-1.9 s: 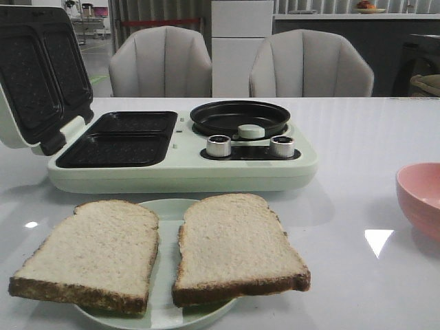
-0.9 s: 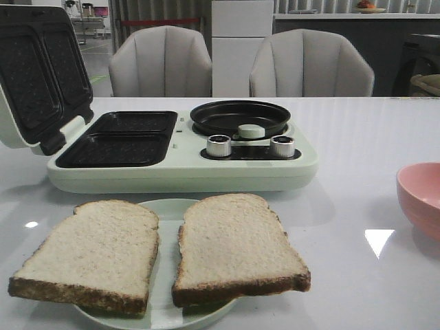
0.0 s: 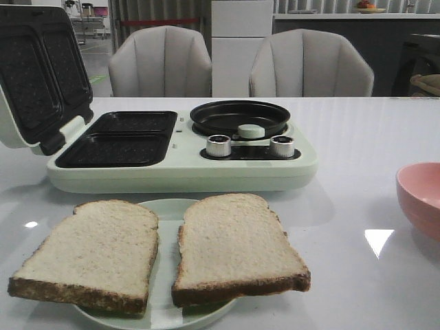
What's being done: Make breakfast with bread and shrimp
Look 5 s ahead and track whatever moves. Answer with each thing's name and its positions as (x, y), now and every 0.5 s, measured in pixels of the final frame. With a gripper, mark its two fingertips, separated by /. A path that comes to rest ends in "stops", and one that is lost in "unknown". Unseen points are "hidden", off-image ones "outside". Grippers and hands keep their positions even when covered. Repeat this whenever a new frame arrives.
bread slice: (93, 254) (93, 254) (93, 254) (93, 254) (93, 254) (93, 249) (97, 228) (118, 119) (137, 56) (154, 15) (155, 48)
left gripper: outside outside outside outside (58, 241)/(38, 313) (61, 248)/(52, 284) (70, 224)/(66, 243) (74, 101)/(71, 120) (95, 40)/(93, 55) (123, 6)/(121, 18) (133, 39)/(128, 55)

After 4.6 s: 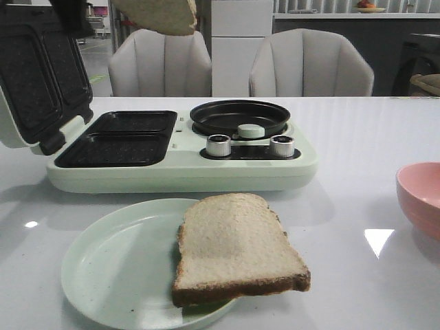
bread slice: (157, 10) (154, 54) (148, 89) (144, 107) (142, 114) stops
left gripper: (127, 1)/(125, 12) (133, 45)/(129, 62) (130, 81)/(124, 100) (124, 95)/(116, 123) (129, 89)/(114, 117) (116, 89)/(100, 112) (82, 96)/(72, 127) outside outside outside outside
right gripper: outside outside outside outside outside outside outside (418, 143)/(439, 168) (309, 215)/(368, 238) (248, 226)/(306, 246) (246, 233)/(275, 242)

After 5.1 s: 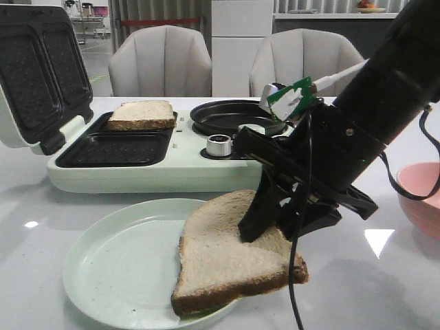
bread slice: (236, 252) (244, 198) (139, 103) (123, 113) (112, 127) (104, 136) stops
right gripper: (246, 234)/(272, 242) (249, 166)/(270, 173) (149, 74)/(168, 85) (138, 55)/(167, 66) (130, 39)/(171, 50) (144, 31)/(198, 36) (247, 62)/(307, 54) outside outside outside outside

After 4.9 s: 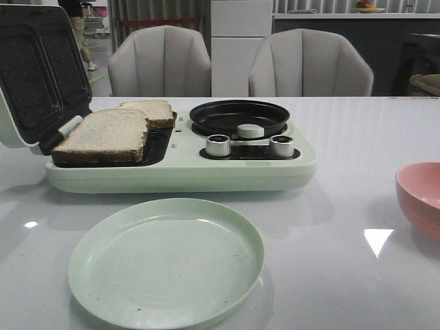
green sandwich maker lid: (40, 77) (40, 77) (40, 77) (67, 91) (95, 105) (117, 117) stops
pink bowl: (436, 200) (436, 200) (436, 200) (436, 200) (436, 200) (436, 200) (436, 200) (436, 200) (437, 200) (438, 199) (435, 191)

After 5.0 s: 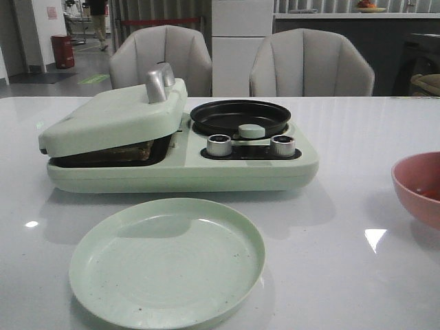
pink bowl: (435, 190) (365, 111) (282, 46) (253, 30) (241, 4) (240, 3) (242, 30) (257, 22) (369, 29) (399, 120) (422, 191)
orange shrimp: (434, 197) (364, 125) (279, 68) (252, 55) (240, 25) (239, 25) (228, 124) stops
right gripper: outside outside (251, 10)/(253, 1) (231, 21)/(229, 10) (219, 4)/(214, 0) outside (220, 41)/(209, 30) (234, 13)/(227, 3) (407, 3)/(418, 0) outside outside

